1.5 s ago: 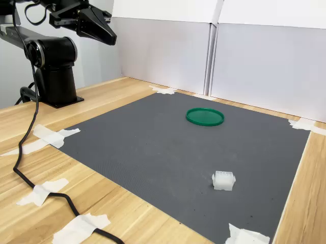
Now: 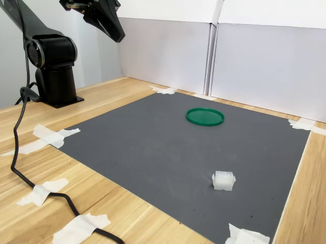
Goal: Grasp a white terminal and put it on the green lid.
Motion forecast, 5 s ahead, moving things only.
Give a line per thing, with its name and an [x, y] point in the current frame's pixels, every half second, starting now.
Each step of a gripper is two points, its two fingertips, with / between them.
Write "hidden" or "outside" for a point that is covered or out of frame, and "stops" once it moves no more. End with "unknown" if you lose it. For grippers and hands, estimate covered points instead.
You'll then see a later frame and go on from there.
white plastic terminal: [224, 181] [224, 181] [224, 181] [224, 181] [224, 181] [224, 181] [224, 181] [224, 181] [224, 181] [223, 180] [221, 127]
gripper: [122, 41]/[122, 41] [128, 58]/[126, 58] [140, 45]/[121, 50] [159, 41]/[141, 48] [184, 83]/[185, 98] [215, 122]/[225, 143] [215, 149]/[226, 178] [217, 160]/[231, 190] [218, 168]/[228, 192] [221, 178]/[222, 182] [220, 128]/[221, 132]

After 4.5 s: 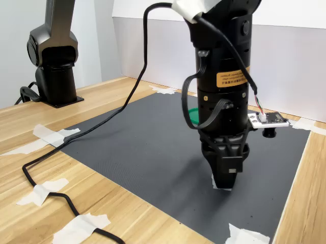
white plastic terminal: [223, 180] [221, 127] [223, 79] [213, 81] [208, 94] [208, 98] [206, 104] [202, 108] [200, 110] stops
gripper: [221, 178]/[222, 182] [220, 128]/[221, 132] [222, 81]/[225, 83] [213, 82]/[215, 83] [208, 94]/[210, 95] [208, 97]/[210, 98] [205, 105]/[207, 107] [202, 102]/[213, 109] [223, 49]/[225, 49] outside [124, 3]/[124, 3]

